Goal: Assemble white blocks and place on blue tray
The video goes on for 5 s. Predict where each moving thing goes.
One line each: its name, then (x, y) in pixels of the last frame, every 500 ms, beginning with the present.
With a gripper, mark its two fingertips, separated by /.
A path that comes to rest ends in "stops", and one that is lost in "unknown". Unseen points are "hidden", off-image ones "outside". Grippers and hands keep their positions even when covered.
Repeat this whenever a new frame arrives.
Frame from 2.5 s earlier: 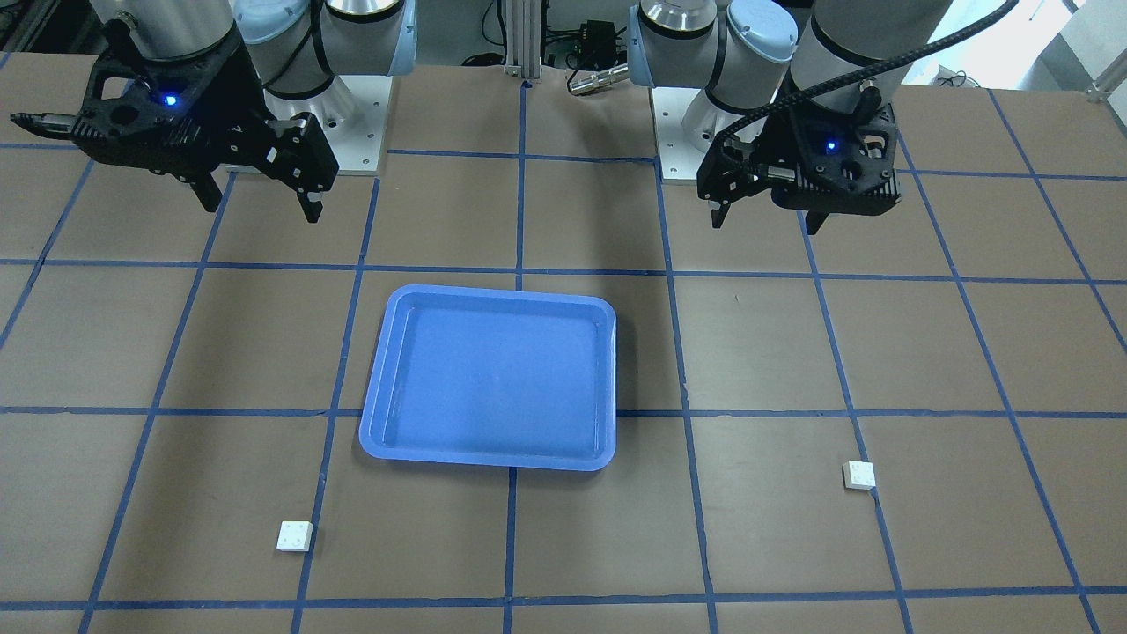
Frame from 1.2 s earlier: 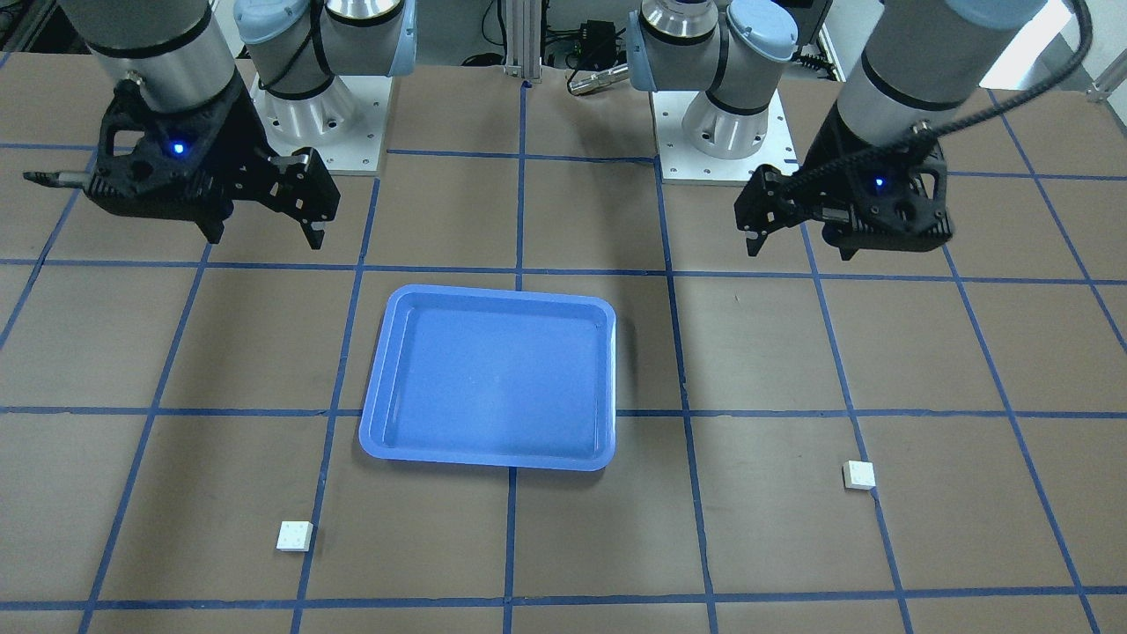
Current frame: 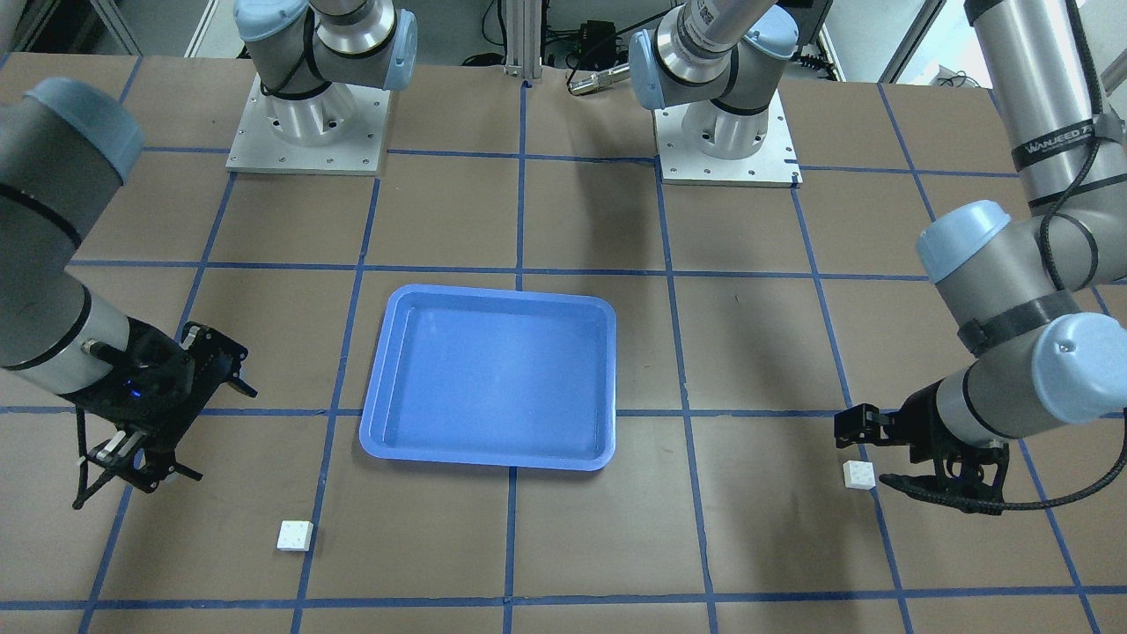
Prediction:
white block: (294, 535) (294, 535) (294, 535) (294, 535) (294, 535) (294, 535) (294, 535) (291, 524) (306, 490) (341, 433) (376, 377)
white block: (859, 474) (859, 474) (859, 474) (859, 474) (857, 475) (855, 477) (852, 479) (727, 460) (657, 449) hidden hidden
robot's left gripper: (907, 454)/(839, 441) (894, 463)/(832, 446) (894, 466)/(835, 452) (891, 473)/(837, 462) (882, 475)/(836, 467) (869, 474)/(843, 469) (860, 476)/(833, 471) (744, 466)/(715, 460) (609, 426)/(581, 421) (541, 381)/(514, 378) (525, 368)/(499, 365)
robot's right gripper: (252, 396)/(201, 471) (241, 462)/(203, 540) (268, 477)/(241, 552) (289, 480)/(265, 553) (307, 488)/(285, 559) (307, 503)/(287, 568) (307, 522)/(299, 550) (300, 521)/(291, 550) (318, 465)/(310, 494) (346, 387)/(339, 413) (391, 352)/(386, 377)

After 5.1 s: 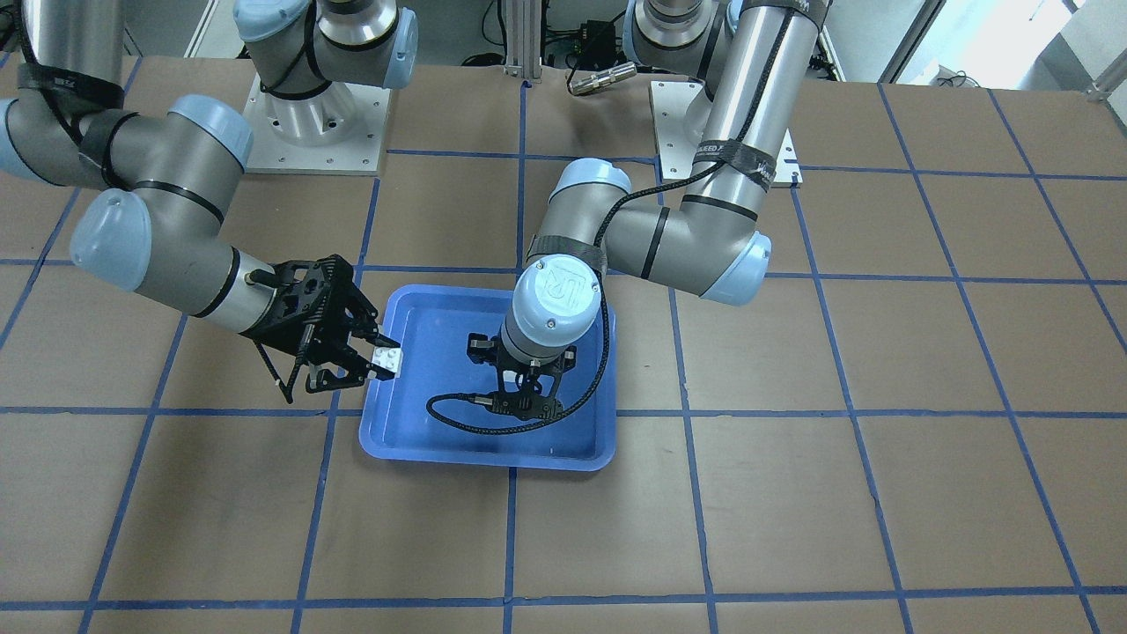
white block: (386, 361) (404, 359) (422, 358) (443, 365) (463, 372) (477, 372) (490, 371) stops
robot's left gripper: (525, 367)/(499, 364) (525, 369)/(500, 366) (536, 369)/(490, 364) (549, 368)/(488, 363) (585, 368)/(525, 372) (641, 362)/(580, 373) (671, 359)/(609, 374) (673, 358)/(612, 374) (675, 352)/(613, 368) stops
robot's right gripper: (398, 349)/(393, 374) (422, 346)/(419, 371) (437, 354)/(434, 378) (455, 369)/(453, 392) (478, 364)/(478, 386) (493, 364)/(493, 386) (504, 358)/(505, 380) (505, 358)/(506, 379) (506, 364)/(507, 385) (506, 361)/(507, 389) (492, 355)/(488, 413)

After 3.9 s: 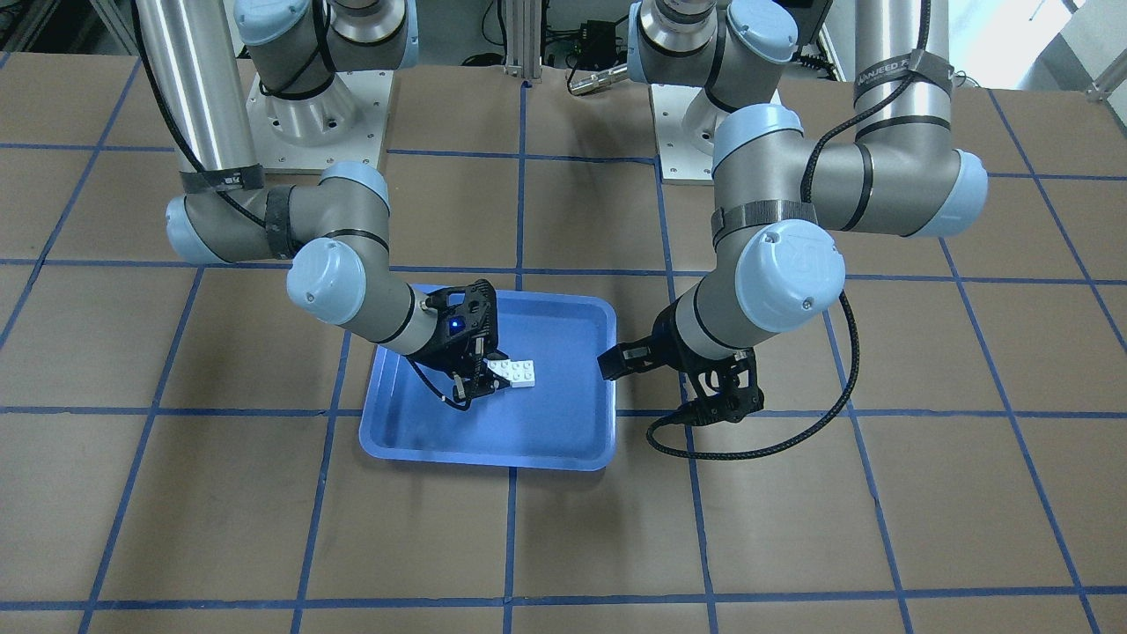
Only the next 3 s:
robot's left gripper: (674, 354)/(613, 370) (676, 350)/(614, 366) (677, 348)/(615, 364) (710, 349)/(643, 365) (815, 337)/(733, 343) (871, 287)/(784, 287) (847, 254)/(762, 256)
robot's right gripper: (506, 363)/(507, 384) (507, 364)/(507, 386) (497, 353)/(495, 408) (467, 349)/(458, 412) (389, 301)/(353, 371) (333, 243)/(250, 290) (315, 220)/(215, 226)

